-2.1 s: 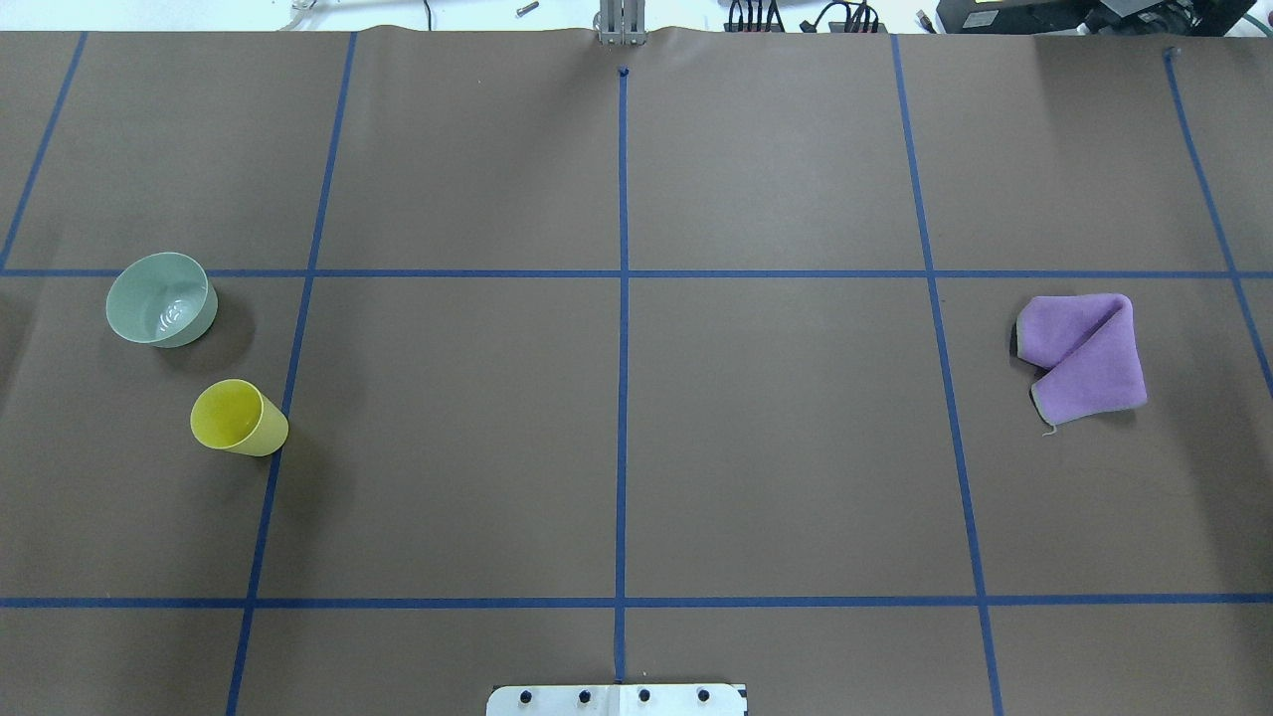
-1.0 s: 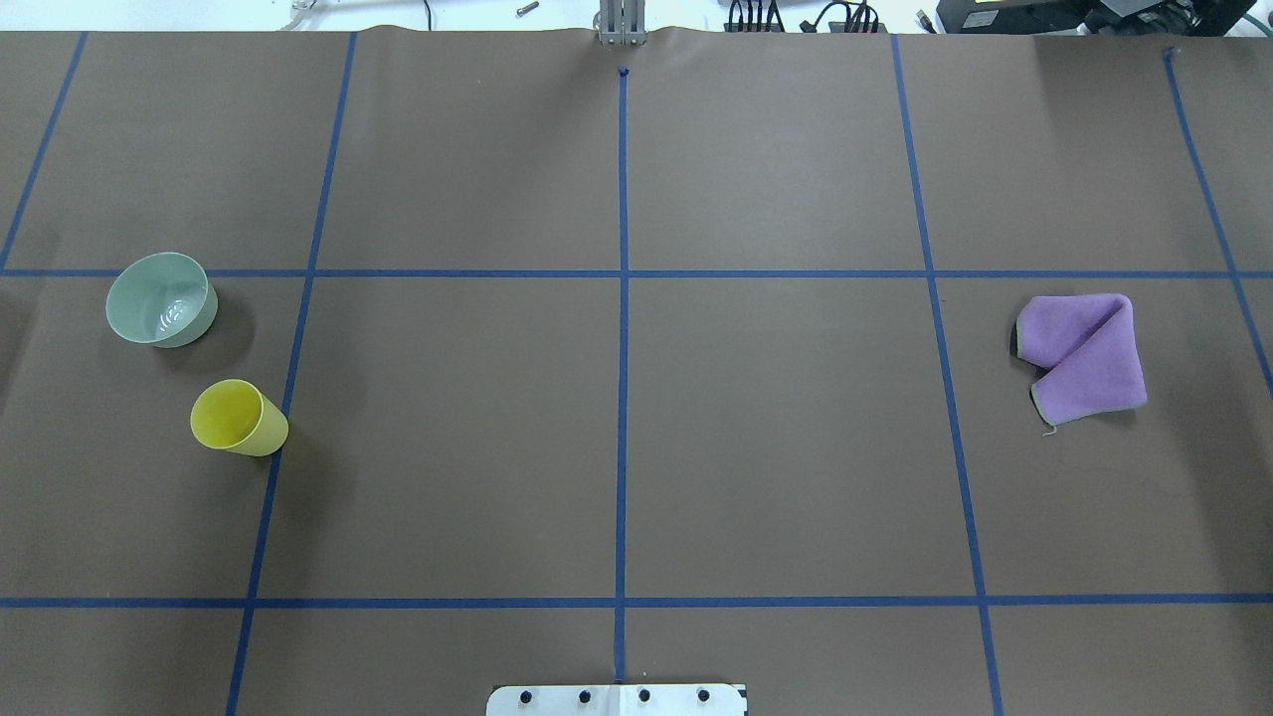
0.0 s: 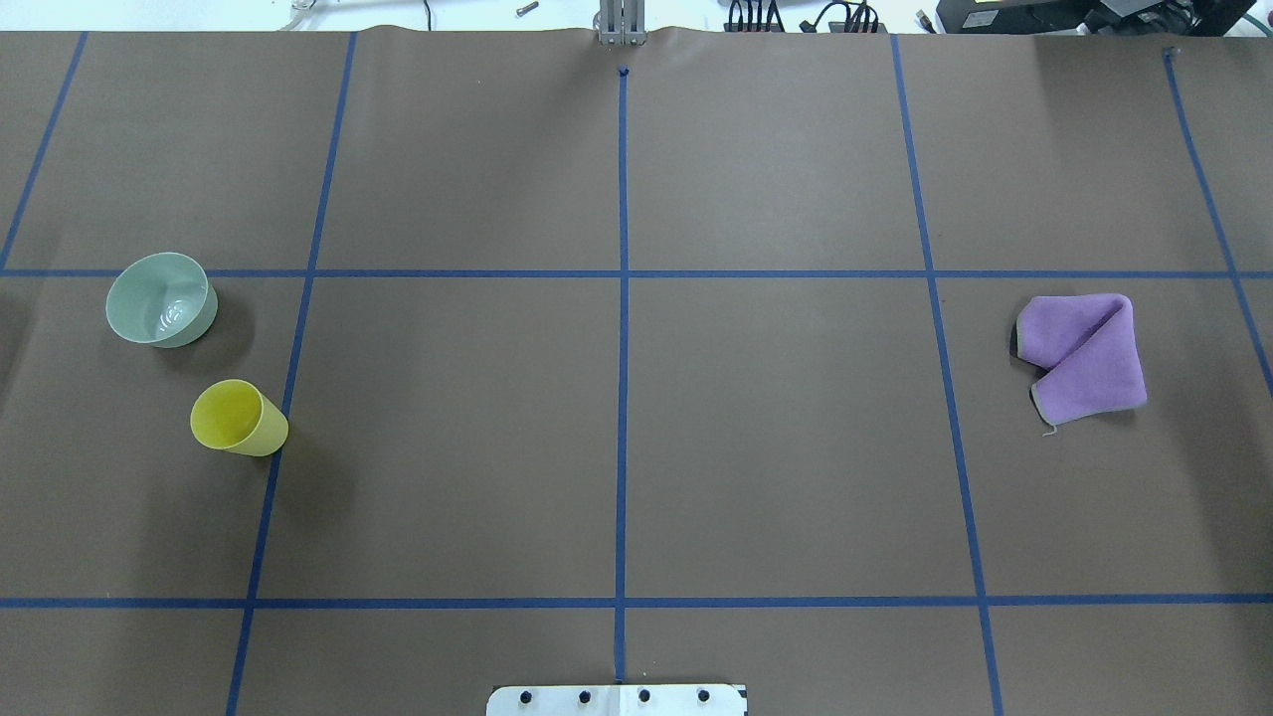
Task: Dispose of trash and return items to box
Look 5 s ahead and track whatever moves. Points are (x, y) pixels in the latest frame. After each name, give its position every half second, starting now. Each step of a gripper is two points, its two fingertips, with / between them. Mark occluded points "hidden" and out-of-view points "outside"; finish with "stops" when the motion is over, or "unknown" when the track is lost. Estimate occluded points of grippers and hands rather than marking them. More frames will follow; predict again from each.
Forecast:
yellow cup: (239, 418) (239, 418) (239, 418) (239, 418) (247, 418) (159, 330) (42, 304) hidden hidden hidden hidden
robot's left gripper: outside/(39, 345) (114, 387)/(195, 376) (160, 412)/(237, 405) (204, 422)/(219, 420) (213, 414)/(214, 414) (90, 324)/(92, 324) outside outside outside outside outside
robot's right gripper: outside outside outside outside outside outside (1254, 289)/outside (1220, 297)/outside (1193, 307)/(1259, 296) (1179, 312)/(1244, 301) (1129, 298)/(1194, 291)

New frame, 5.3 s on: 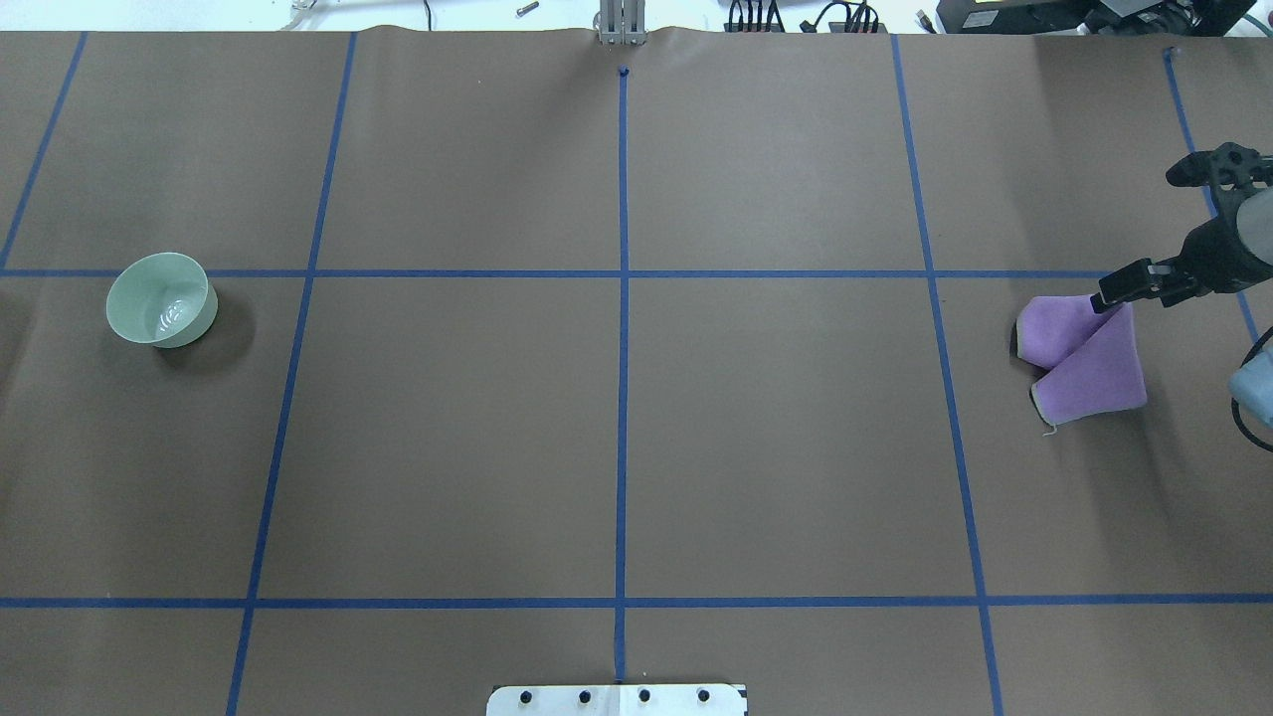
purple cloth: (1084, 358) (1137, 345) (1189, 332) (1242, 319) hidden hidden hidden hidden hidden hidden hidden
robot's left gripper: outside outside outside outside (14, 277)/(94, 260) (42, 284)/(121, 266) (63, 282)/(142, 267) (58, 294)/(133, 280) (59, 310)/(125, 297) (104, 321)/(148, 310) (131, 303)/(133, 303)
robot's right gripper: (1118, 297)/(1183, 290) (1110, 297)/(1158, 295) (1153, 280)/(1154, 280) outside outside outside outside outside outside outside outside

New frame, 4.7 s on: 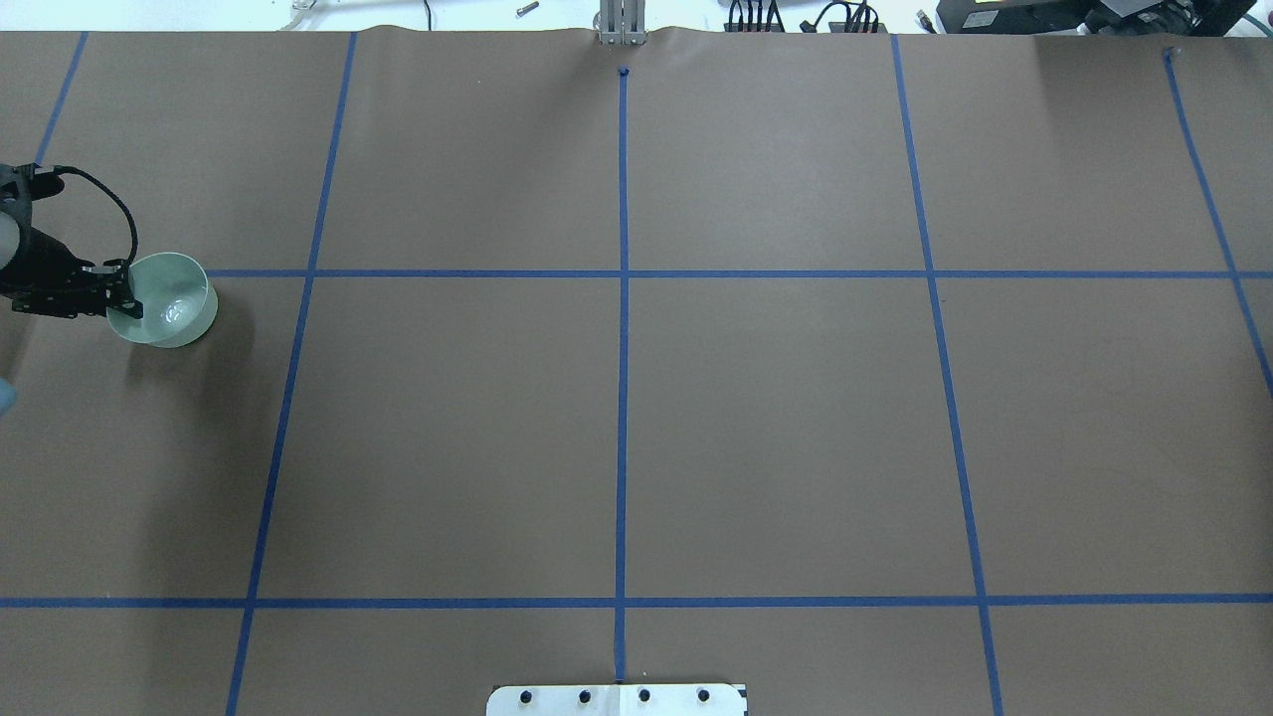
pale green bowl: (161, 300) (100, 262) hidden hidden hidden hidden hidden hidden hidden hidden hidden
robot's left gripper: (135, 316)/(143, 313) (72, 272)/(73, 271) outside outside outside outside outside outside outside outside outside

